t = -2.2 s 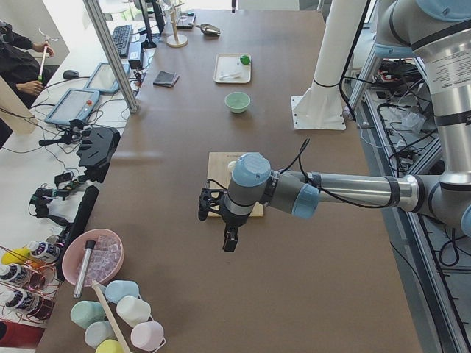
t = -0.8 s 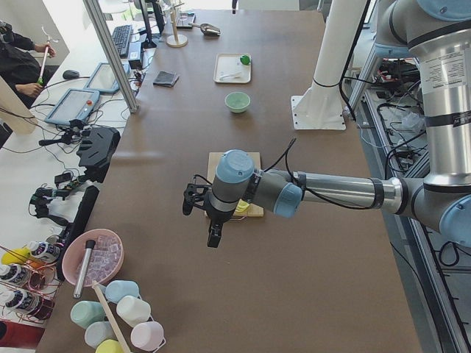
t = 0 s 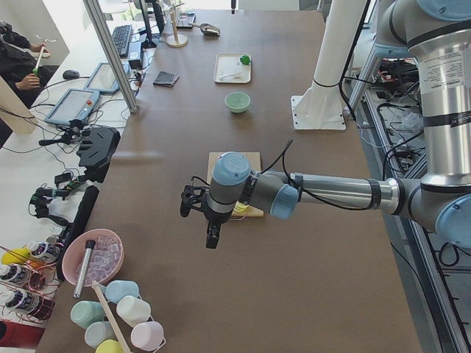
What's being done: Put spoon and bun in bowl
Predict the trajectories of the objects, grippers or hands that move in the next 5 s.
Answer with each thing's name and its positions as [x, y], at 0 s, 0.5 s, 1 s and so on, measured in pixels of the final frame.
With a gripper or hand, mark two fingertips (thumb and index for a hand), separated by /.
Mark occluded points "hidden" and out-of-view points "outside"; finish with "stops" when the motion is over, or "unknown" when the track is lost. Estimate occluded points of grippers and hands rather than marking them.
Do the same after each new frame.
white bun: hidden hidden hidden hidden hidden [235, 167] [235, 167] [235, 167] [234, 165] [234, 160] [233, 156]
human hand on the right: [45, 46]/[50, 54] [48, 45]/[52, 53] [51, 44]/[55, 52] [52, 44]/[56, 51] [53, 43]/[56, 50] [53, 43]/[57, 49] [54, 43]/[58, 49] [54, 43]/[58, 50] [54, 43]/[59, 50] stops
robot's left gripper: [209, 245]/[213, 220] [202, 238]/[207, 213] [199, 235]/[204, 211] [196, 230]/[203, 205] [193, 199]/[196, 177] [212, 174]/[213, 155] [222, 166]/[223, 149] [227, 168]/[228, 153] [233, 174]/[235, 158] [235, 174]/[236, 163] [234, 160]/[234, 156]
robot's right gripper: [234, 14]/[235, 8] [233, 14]/[234, 8] [229, 14]/[230, 8] [228, 16]/[229, 10] [228, 17]/[229, 13] [226, 22]/[226, 17] [224, 28]/[224, 23] [223, 30]/[224, 25] [223, 31]/[223, 27] stops

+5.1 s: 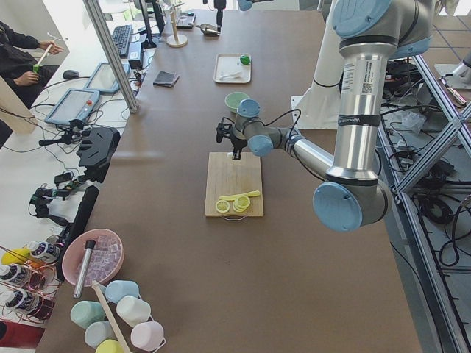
white bun: [233, 155] [232, 131] [232, 106] [233, 95] [235, 97] [235, 94] [236, 92] [237, 100] stops
robot's left gripper: [234, 157]/[234, 154] [225, 126]/[225, 124] [226, 103]/[226, 101] [236, 98]/[236, 95] [236, 102]/[236, 99] [236, 100]/[236, 87] [237, 96]/[237, 82] [235, 99]/[235, 86] [219, 97]/[221, 83] [205, 97]/[208, 83] [203, 99]/[205, 85]
robot's right gripper: [219, 32]/[220, 28] [217, 40]/[219, 35] [220, 48]/[220, 43] [224, 58]/[224, 53] [226, 64]/[225, 58] [227, 66]/[226, 60] [227, 67]/[226, 61] [227, 67]/[226, 61] [227, 72]/[226, 65] [230, 77]/[228, 69] [229, 79]/[228, 73]

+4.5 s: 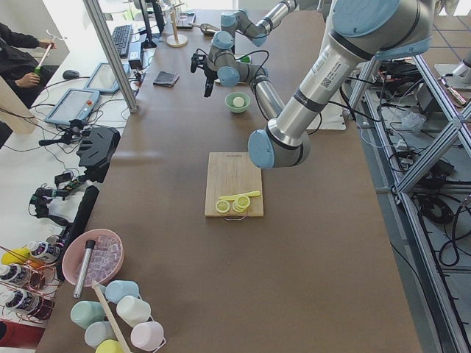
robot's left gripper: [205, 97]/[208, 83] [203, 99]/[205, 85] [202, 102]/[205, 87] [203, 103]/[206, 89] [200, 107]/[203, 92] [182, 124]/[189, 108] [173, 127]/[180, 111] [171, 129]/[178, 112] [169, 131]/[176, 115] [169, 158]/[175, 140] [170, 194]/[177, 175]
robot's right gripper: [230, 77]/[228, 69] [229, 79]/[228, 73] [229, 78]/[228, 75] [228, 78]/[227, 77] [221, 71]/[221, 70] [220, 83]/[220, 82] [229, 94]/[229, 93] [229, 97]/[230, 93] [222, 87]/[223, 81] [205, 56]/[207, 49] [201, 30]/[200, 22]

